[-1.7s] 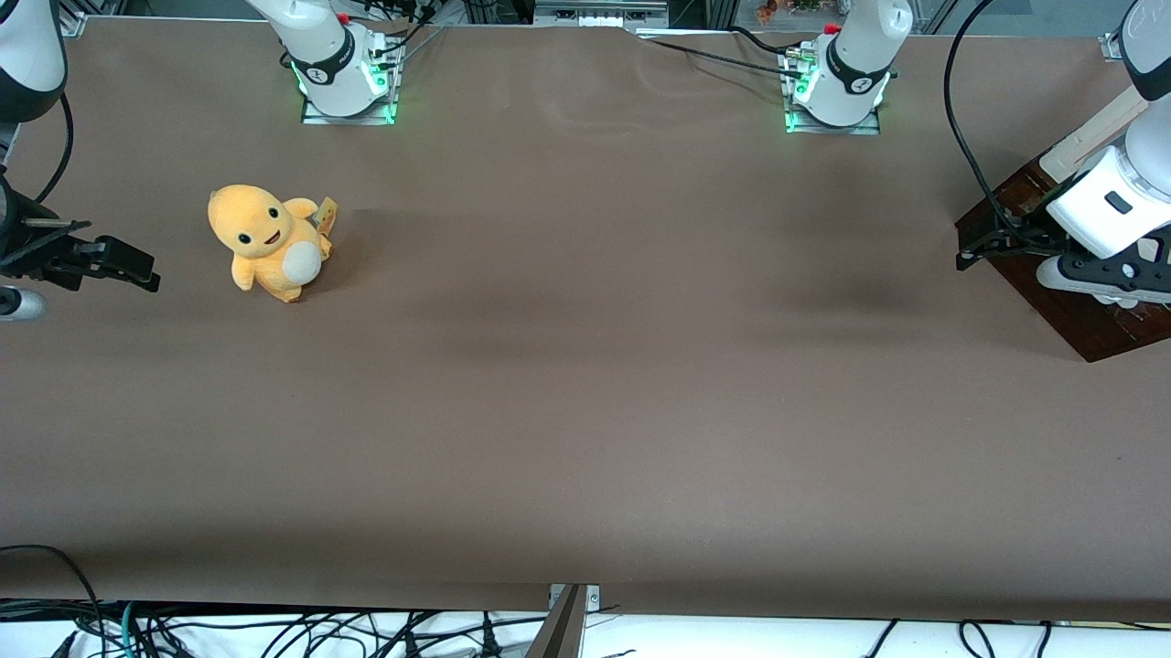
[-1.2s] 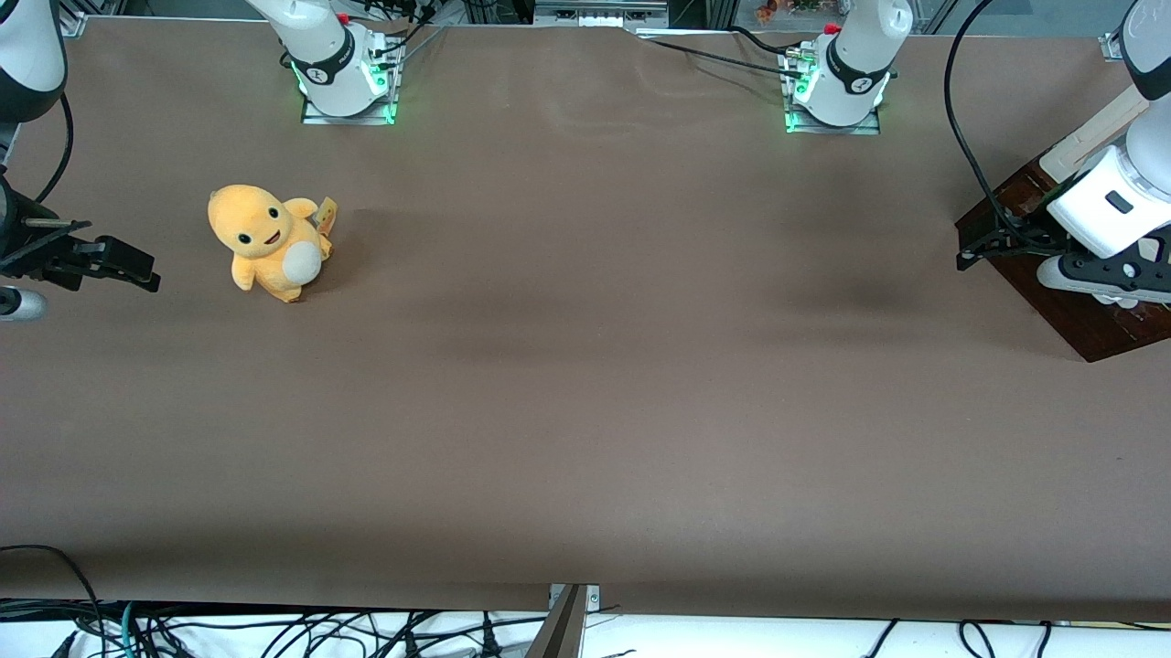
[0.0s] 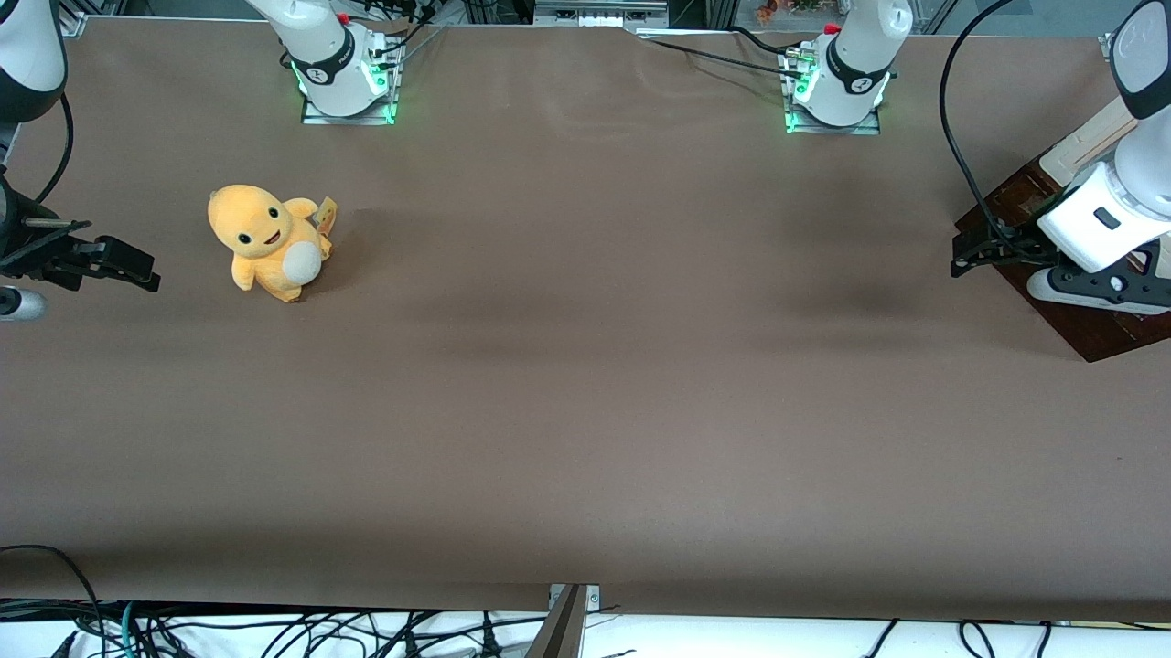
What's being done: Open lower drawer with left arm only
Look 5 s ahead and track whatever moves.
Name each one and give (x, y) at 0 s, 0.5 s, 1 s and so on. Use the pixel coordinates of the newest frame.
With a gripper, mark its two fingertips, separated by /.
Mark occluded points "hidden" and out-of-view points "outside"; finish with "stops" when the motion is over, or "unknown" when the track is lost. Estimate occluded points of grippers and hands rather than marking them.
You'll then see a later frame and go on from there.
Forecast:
wooden lower drawer with metal handle: (1122, 247) (1122, 247) (1122, 247) (1122, 247) (1122, 247) (1122, 247) (1122, 247) (1122, 247) (1122, 247) (1118, 249) (1101, 259)
gripper: (954, 271)/(1026, 281) (958, 276)/(1026, 282) (969, 286)/(1047, 279) (1003, 267)/(1079, 243) (1006, 262)/(1069, 239) (1023, 259)/(1071, 240) (1051, 264)/(1092, 246) (1055, 257)/(1077, 247) (1065, 255)/(1075, 250) (1063, 257)/(1072, 252) (1042, 272)/(1050, 267)

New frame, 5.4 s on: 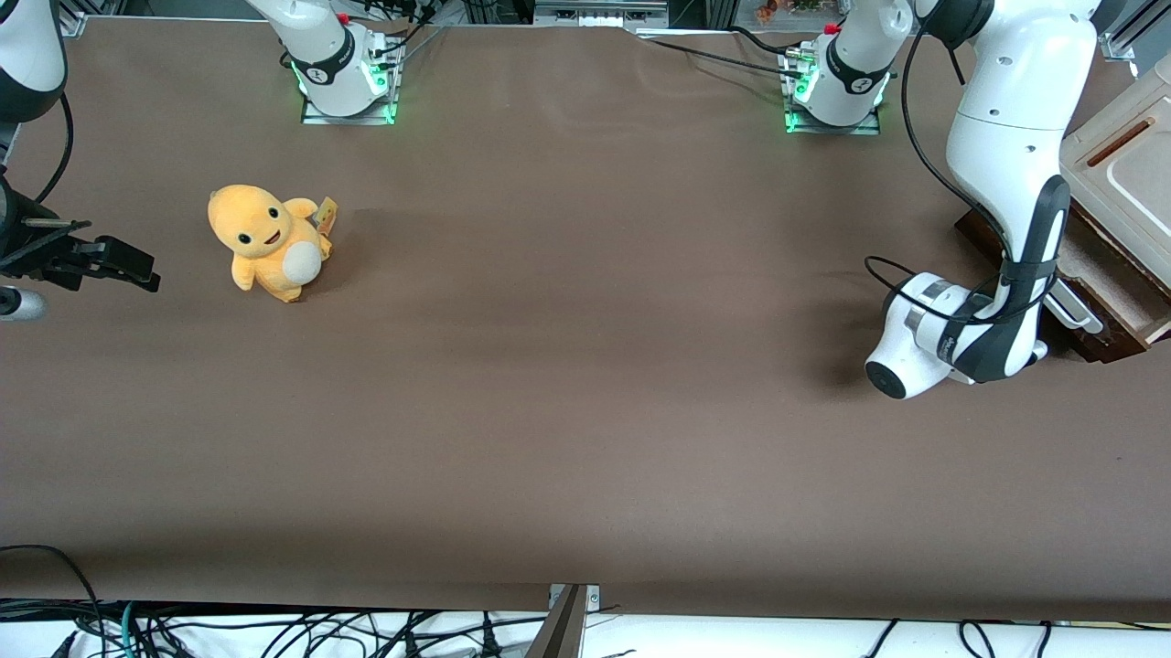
gripper: (1033, 278)/(1042, 273) (1033, 278)/(1041, 273) (1030, 280)/(1039, 275) (998, 280)/(1023, 267) (984, 294)/(1039, 273) (958, 283)/(1027, 265) (929, 276)/(1000, 266) (929, 260)/(999, 268) (932, 244)/(1002, 251) (938, 236)/(1009, 241) (962, 240)/(1033, 241)

